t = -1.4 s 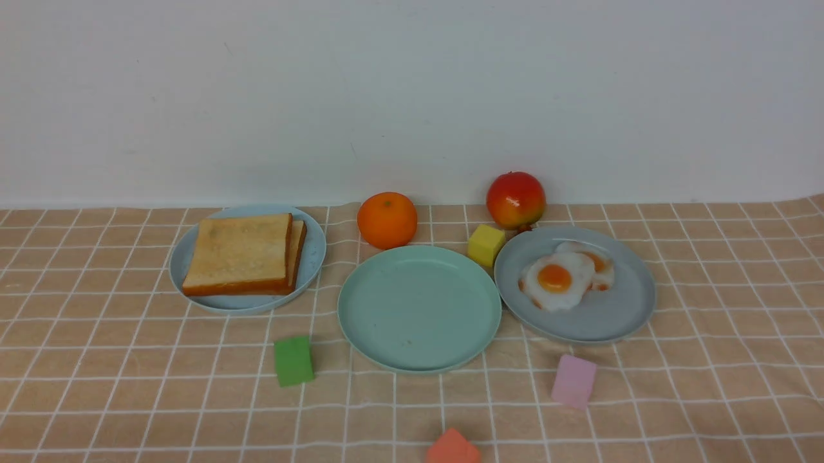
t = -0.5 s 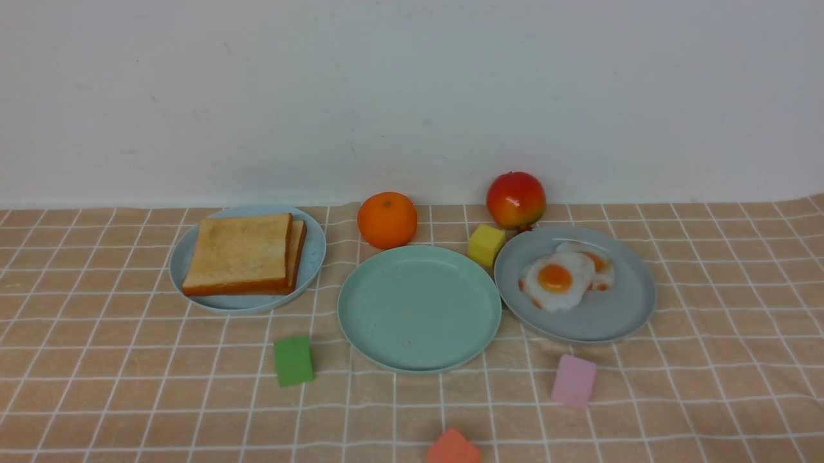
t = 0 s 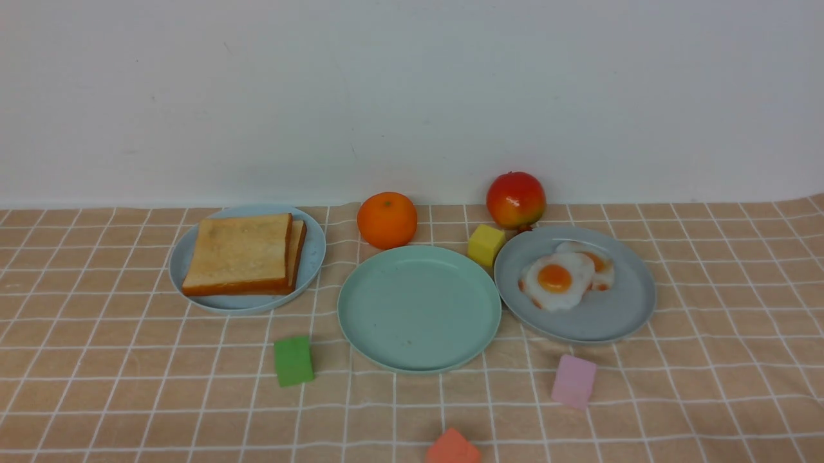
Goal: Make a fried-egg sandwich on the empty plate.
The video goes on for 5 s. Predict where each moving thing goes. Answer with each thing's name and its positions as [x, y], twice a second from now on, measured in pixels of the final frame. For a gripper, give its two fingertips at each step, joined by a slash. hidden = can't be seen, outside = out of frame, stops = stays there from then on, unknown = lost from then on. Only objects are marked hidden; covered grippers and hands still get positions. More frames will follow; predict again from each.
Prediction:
toast slice: [238, 253] [238, 253] [238, 253] [238, 253] [238, 253] [238, 253] [238, 253] [238, 253] [238, 251] [301, 214] [410, 267]
robot's left gripper: outside outside outside outside [20, 116]/[55, 106] [134, 242]/[156, 230] [144, 246]/[180, 226] [180, 273]/[213, 259] [201, 272]/[209, 269] [223, 209]/[228, 207] [391, 280]/[396, 277]
robot's right gripper: outside outside outside outside outside [813, 249]/outside [700, 295]/[721, 283] [688, 315]/[705, 297] stops

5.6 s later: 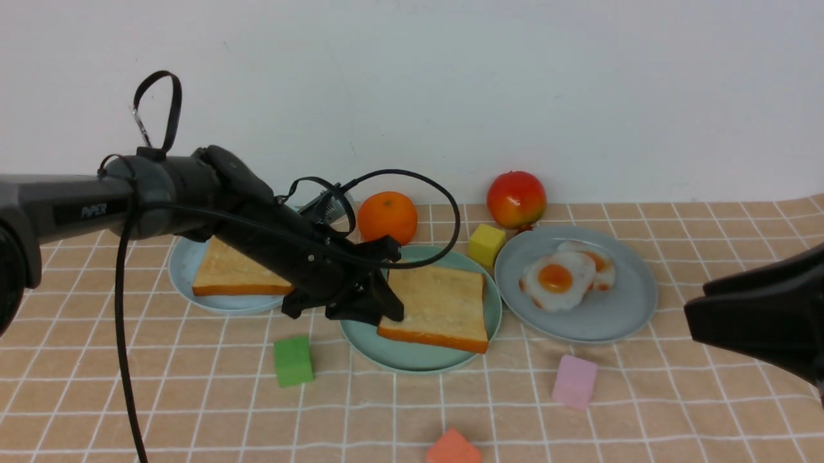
toast slice: [434, 307] [416, 315] [409, 318] stops
robot's left gripper: [393, 319]/[402, 314] [355, 338]/[390, 322] [367, 223]/[411, 211] [323, 218]/[345, 221] [351, 371]/[351, 372] [352, 370]/[353, 371] [351, 370]/[354, 371] [350, 369]/[355, 371] [348, 372]/[354, 374] stops
robot's right gripper: [691, 321]/[708, 302] [691, 320]/[708, 301] [706, 246]/[729, 238] [651, 274]/[678, 284] [606, 259]/[630, 280] [577, 276]/[600, 298] [567, 288]/[585, 310] [573, 299]/[578, 305] [574, 287]/[574, 287] [578, 269]/[589, 278] [578, 261]/[602, 282]

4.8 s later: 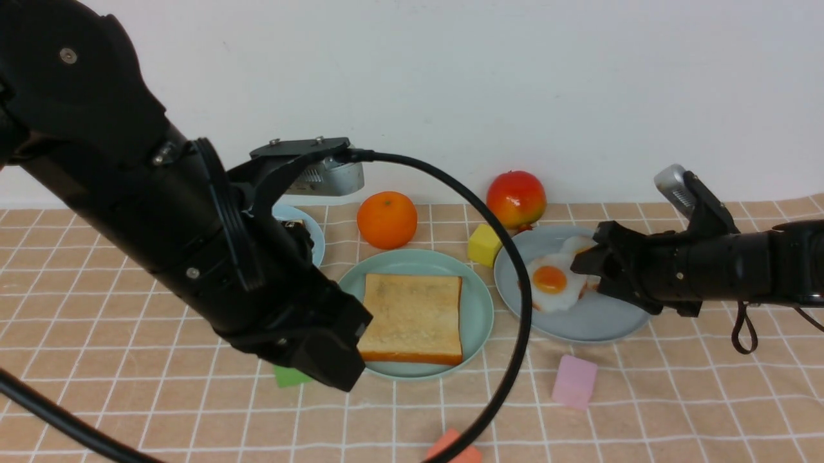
fried egg: [552, 282] [552, 282] [552, 282] [552, 274] [551, 267] [556, 225] [450, 252] [399, 289] [402, 305] stops
robot's left gripper: [345, 374]/[353, 377] [344, 374]/[355, 378] [343, 373]/[354, 378] [341, 376]/[353, 381] [340, 376]/[354, 382] [331, 373]/[346, 380] [225, 315]/[243, 322] [119, 324]/[142, 331] [153, 294]/[177, 301] [209, 223]/[224, 227] [178, 214]/[178, 214]
robot's right gripper: [573, 264]/[596, 284] [574, 270]/[598, 292] [568, 281]/[589, 306] [562, 269]/[582, 295] [567, 283]/[571, 288] [577, 232]/[581, 237] [474, 248]/[479, 251] [423, 289]/[428, 291] [434, 246]/[467, 260] [628, 109]/[644, 97] outside

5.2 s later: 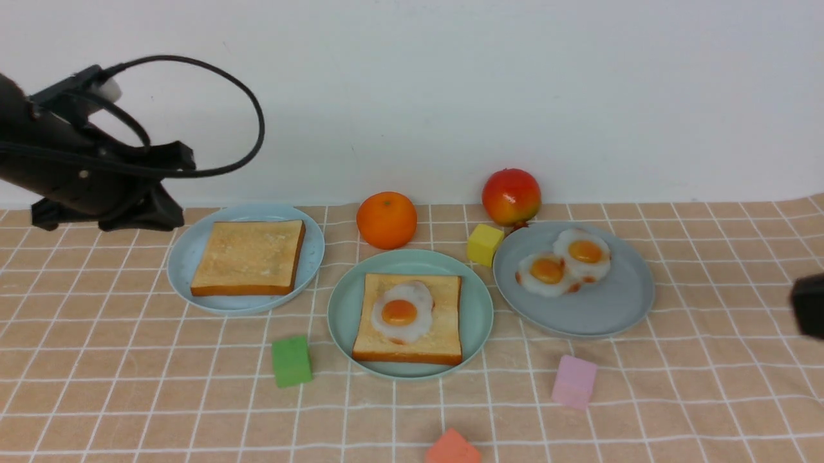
toast slice: [250, 257] [250, 257] [250, 257] [259, 260] [259, 260] [247, 232] [236, 205] [397, 279] [407, 313] stops
robot's left gripper: [176, 217]/[182, 215] [186, 231]/[220, 218] [200, 262]/[230, 250] [215, 267]/[215, 267] [195, 252]/[210, 249] [211, 278]/[229, 272] [193, 211]/[193, 211] [346, 286]/[347, 285] [362, 324]/[366, 323] [324, 290]/[368, 278] [300, 259]/[316, 258]
robot's right gripper: [798, 304]/[798, 304] [745, 292]/[746, 290] [744, 289]/[746, 285] [742, 288]/[743, 282] [740, 288]/[742, 280] [740, 290]/[743, 279] [738, 293]/[743, 279] [737, 300]/[742, 283] [731, 321]/[737, 302] [742, 358]/[747, 335] [755, 379]/[768, 365]

